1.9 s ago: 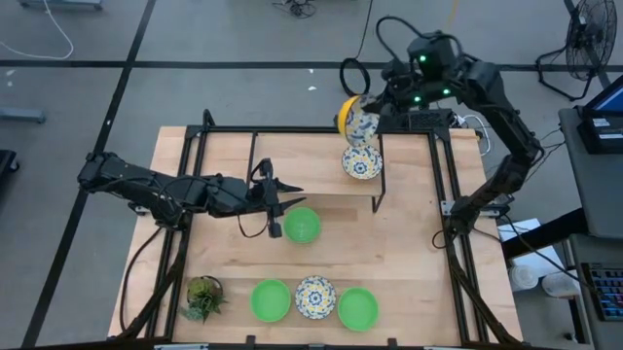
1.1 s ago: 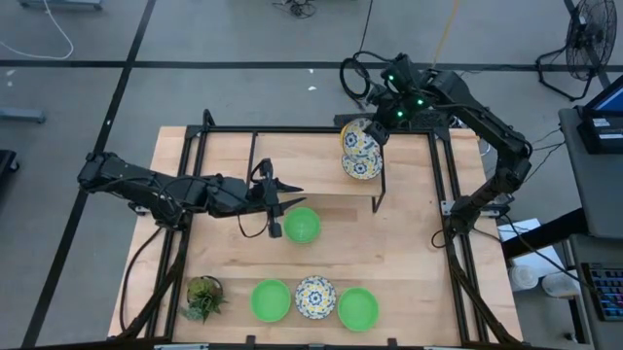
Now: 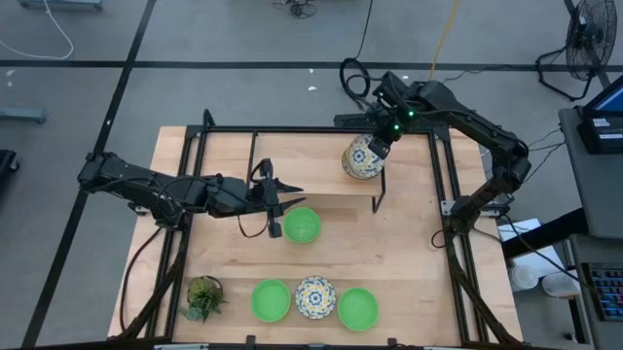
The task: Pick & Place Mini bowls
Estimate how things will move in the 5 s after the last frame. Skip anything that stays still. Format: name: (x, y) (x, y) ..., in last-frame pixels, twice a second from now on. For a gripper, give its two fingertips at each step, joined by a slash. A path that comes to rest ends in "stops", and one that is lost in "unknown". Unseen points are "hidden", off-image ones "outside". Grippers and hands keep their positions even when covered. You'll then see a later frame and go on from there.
robot's right gripper: (370, 146)/(370, 146) (372, 146)/(372, 146) (372, 145)/(372, 145) (371, 148)/(371, 148) (370, 149)/(371, 148) (369, 151)/(372, 147) (362, 145)/(366, 139) (364, 164)/(365, 164) (368, 160)/(369, 160) (376, 166)/(376, 166) (375, 169)/(375, 169)

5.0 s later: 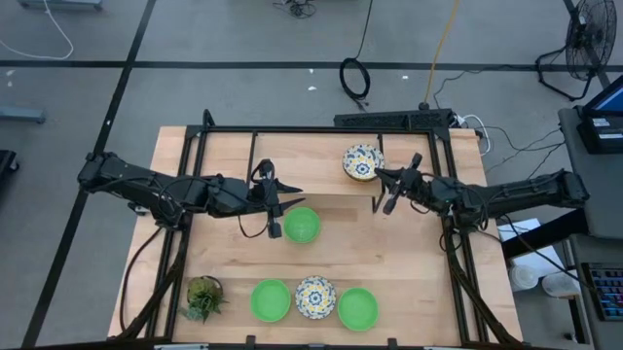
robot's right gripper: (375, 169)/(375, 169) (377, 164)/(377, 164) (379, 165)/(379, 165) (379, 164)/(379, 164) (373, 170)/(373, 170) (373, 212)/(373, 212) (390, 242)/(390, 242) (390, 243)/(390, 243) (385, 249)/(385, 249) (390, 261)/(390, 261) (383, 259)/(383, 259)

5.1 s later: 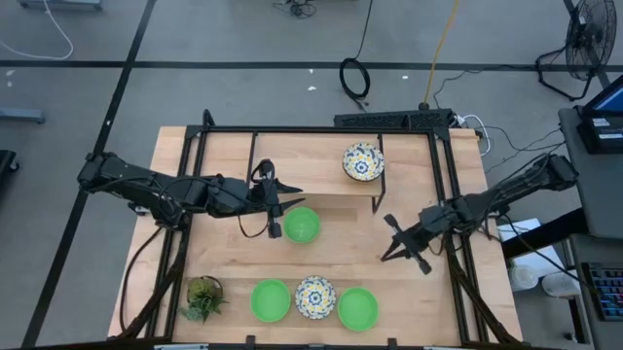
robot's left gripper: (304, 190)/(306, 197) (304, 190)/(306, 197) (308, 219)/(307, 227) (314, 259)/(310, 265) (296, 275)/(295, 282) (291, 267)/(296, 276) (290, 280)/(295, 293) (298, 279)/(302, 291) (297, 276)/(302, 288) (297, 276)/(302, 288) (288, 270)/(296, 280)

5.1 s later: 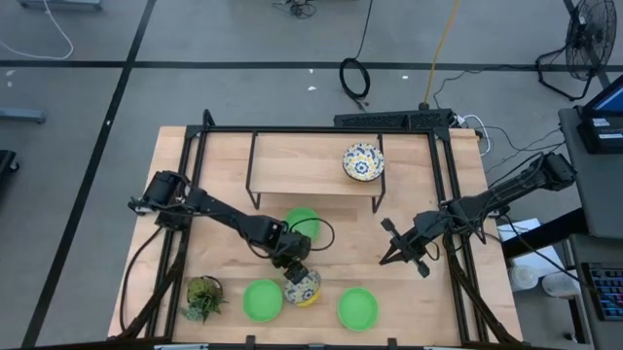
patterned bowl with yellow outside: (303, 288) (302, 293) (302, 298) (301, 297) (300, 295) (307, 295) (312, 283) (305, 225) (301, 191) stops
robot's left gripper: (288, 267)/(296, 277) (294, 270)/(300, 281) (295, 276)/(297, 289) (298, 272)/(298, 286) (299, 277)/(299, 281) (311, 277)/(311, 279) (321, 261)/(321, 262) (282, 185)/(283, 186) (291, 183)/(291, 184) (291, 186)/(291, 186) (296, 191)/(296, 192)
robot's right gripper: (380, 264)/(380, 264) (380, 264)/(380, 264) (380, 264)/(380, 264) (380, 264)/(380, 264) (380, 264)/(380, 264) (380, 264)/(380, 264) (378, 261)/(378, 261) (370, 251)/(370, 251) (343, 216)/(345, 209) (319, 208)/(326, 190) (311, 195)/(317, 181)

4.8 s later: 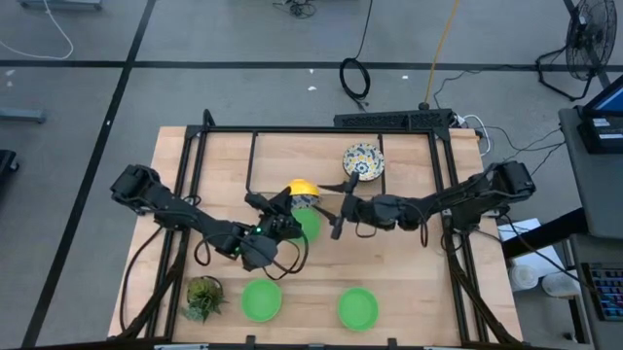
patterned bowl with yellow outside: (303, 193) (308, 188) (314, 196) (324, 159) (341, 119) (355, 121) (362, 133) (367, 135) (372, 138) (373, 151) (370, 159)
robot's left gripper: (291, 188)/(292, 188) (297, 191)/(298, 192) (311, 201)/(316, 210) (319, 231)/(320, 242) (318, 234)/(318, 243) (319, 228)/(318, 238) (318, 228)/(318, 239) (294, 223)/(293, 235) (291, 220)/(291, 231) stops
robot's right gripper: (311, 203)/(317, 186) (315, 184)/(317, 179) (320, 181)/(320, 181) (326, 151)/(326, 151) (352, 83)/(352, 83) (361, 109)/(361, 109) (363, 117)/(364, 117) (373, 136)/(373, 136) (372, 124)/(372, 124) (369, 138)/(369, 138) (367, 145)/(367, 145)

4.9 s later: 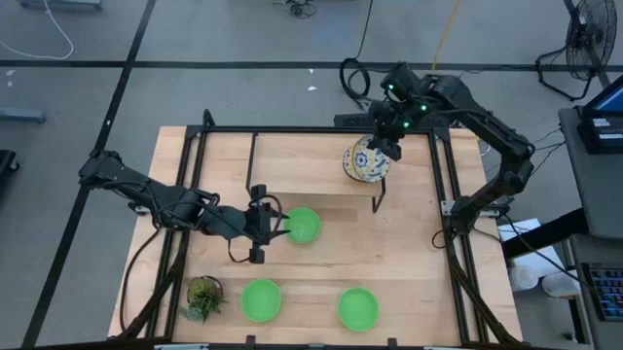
robot's right gripper: (367, 146)/(367, 145) (368, 148)/(368, 148) (366, 151)/(366, 150) (365, 152)/(366, 148) (358, 146)/(359, 141) (356, 134)/(358, 129) (371, 132)/(371, 131) (369, 140)/(369, 140) (368, 147)/(368, 147) (368, 159)/(368, 159) (364, 158)/(364, 158)

